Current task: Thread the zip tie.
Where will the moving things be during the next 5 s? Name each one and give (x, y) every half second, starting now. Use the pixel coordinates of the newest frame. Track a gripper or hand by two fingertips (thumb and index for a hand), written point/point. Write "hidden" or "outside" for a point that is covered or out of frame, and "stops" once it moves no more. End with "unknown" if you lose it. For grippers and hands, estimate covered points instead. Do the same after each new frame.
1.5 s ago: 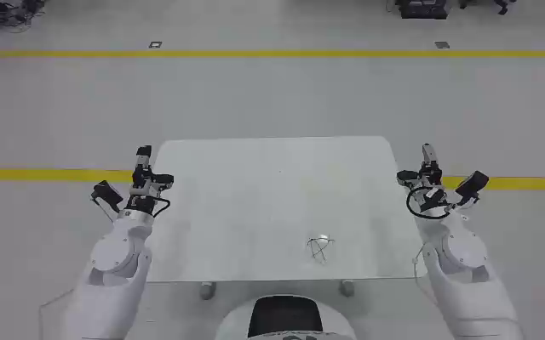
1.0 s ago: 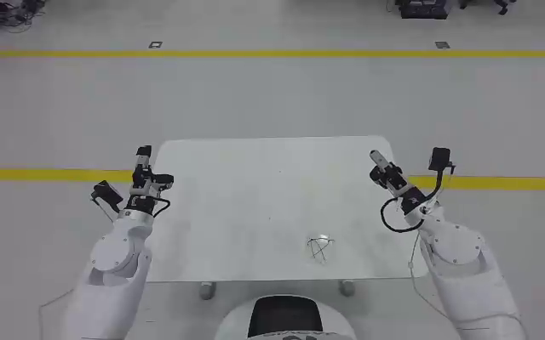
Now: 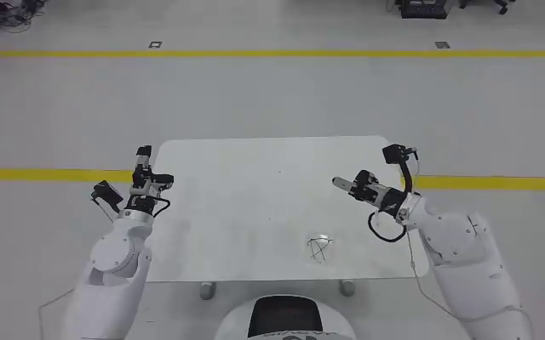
robot's right gripper: (332, 182)/(357, 180) (319, 218)/(353, 198) (308, 251)/(340, 219) (305, 257)/(335, 224) (291, 260)/(323, 235) (287, 263)/(324, 248) (289, 263)/(328, 249) (290, 263)/(329, 250) (296, 259)/(334, 247) (306, 257)/(329, 250) (307, 256)/(330, 249)

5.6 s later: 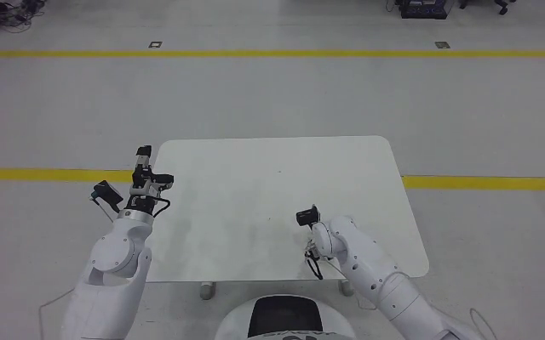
robot's right gripper: (308, 257)/(327, 252) (309, 257)/(325, 253) (317, 254)/(319, 253) (316, 254)/(323, 253) (320, 251)/(320, 251) (320, 248)/(320, 248) (318, 246)/(319, 246) (314, 248)/(314, 247) (307, 248)/(320, 246) stops

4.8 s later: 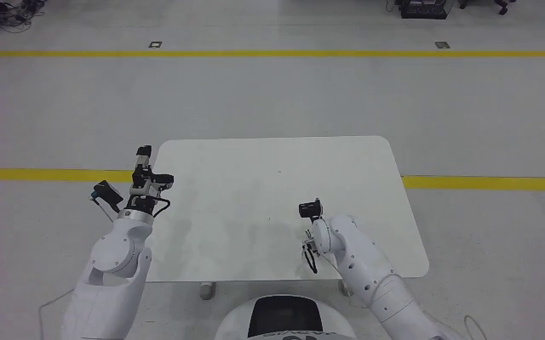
black zip tie: (312, 241) (311, 241) (311, 241) (311, 241) (315, 239) (318, 231) (313, 224) (308, 216) (303, 211) (297, 209) (293, 207)
robot's left gripper: (165, 176)/(145, 147) (165, 176)/(145, 147) (165, 176)/(145, 147) (165, 176)/(145, 147) (165, 176)/(145, 147) (165, 176)/(145, 147) (166, 176)/(145, 147) (178, 176)/(165, 148) (188, 170)/(192, 159) stops
robot's right gripper: (310, 247)/(322, 245) (312, 246)/(321, 244) (311, 246)/(320, 245) (314, 246)/(315, 246) (320, 243)/(320, 243) (320, 236)/(320, 236) (321, 227)/(322, 227) (309, 221)/(310, 221) (290, 211)/(291, 211) stops

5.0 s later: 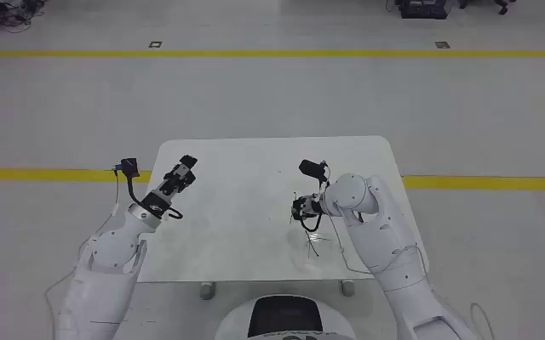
black zip tie: (293, 207) (293, 207) (285, 190) (284, 183) (282, 180) (280, 179) (280, 178) (282, 174) (280, 176) (278, 179) (277, 182)
robot's left gripper: (187, 170)/(192, 159) (187, 170)/(192, 159) (187, 170)/(192, 159) (201, 173)/(221, 173) (208, 181)/(235, 189) (230, 192)/(257, 206) (229, 196)/(257, 211) (236, 192)/(266, 214) (235, 187)/(264, 208) (235, 185)/(265, 206) (241, 181)/(271, 204)
robot's right gripper: (291, 211)/(292, 211) (291, 209)/(291, 209) (282, 192)/(282, 192) (281, 185)/(282, 186) (279, 181)/(280, 181) (276, 181)/(277, 182) (277, 179)/(278, 180) (279, 175)/(279, 175) (277, 178)/(277, 178) (275, 179)/(275, 180) (273, 183)/(273, 184)

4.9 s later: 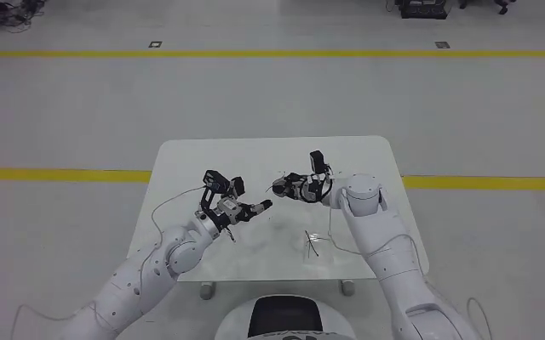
black zip tie: (277, 182) (277, 183) (277, 184) (276, 184) (275, 185) (275, 185) (274, 186) (271, 183) (267, 181) (263, 184) (255, 190)
robot's left gripper: (240, 181)/(271, 204) (241, 181)/(272, 205) (255, 185)/(273, 200) (264, 187)/(275, 197) (270, 191)/(271, 192) (270, 192)/(271, 192) (269, 191)/(270, 191) (265, 189)/(265, 189) (259, 185)/(259, 185) (252, 189)/(252, 189) (243, 199)/(243, 199)
robot's right gripper: (273, 183)/(273, 184) (273, 184)/(273, 185) (275, 184)/(275, 185) (272, 186)/(272, 186) (272, 186)/(272, 187) (272, 186)/(272, 186) (271, 177)/(277, 194) (284, 166)/(293, 198) (295, 167)/(301, 195) (292, 178)/(296, 205) (296, 179)/(291, 205)

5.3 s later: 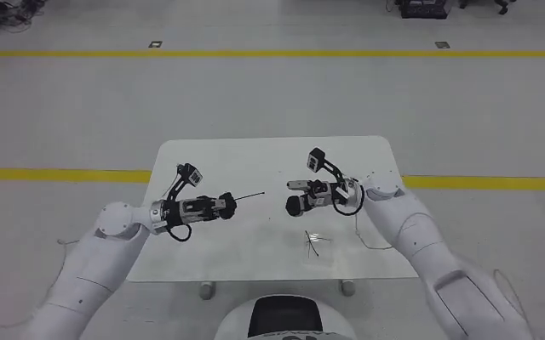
black zip tie: (247, 196) (252, 201) (257, 201) (257, 193) (258, 195) stops
robot's left gripper: (235, 202)/(235, 202) (241, 207)/(241, 207) (246, 206)/(246, 206) (246, 200)/(246, 199) (247, 202)/(247, 202) (248, 201)/(248, 201) (250, 205)/(250, 205) stops
robot's right gripper: (290, 183)/(288, 209) (289, 180)/(286, 207) (286, 180)/(285, 207) (288, 164)/(283, 192) (287, 173)/(283, 201) (294, 168)/(285, 198) (281, 183)/(279, 197) (278, 190)/(277, 201) (276, 193)/(276, 199) (276, 196)/(276, 196) (275, 191)/(274, 200)

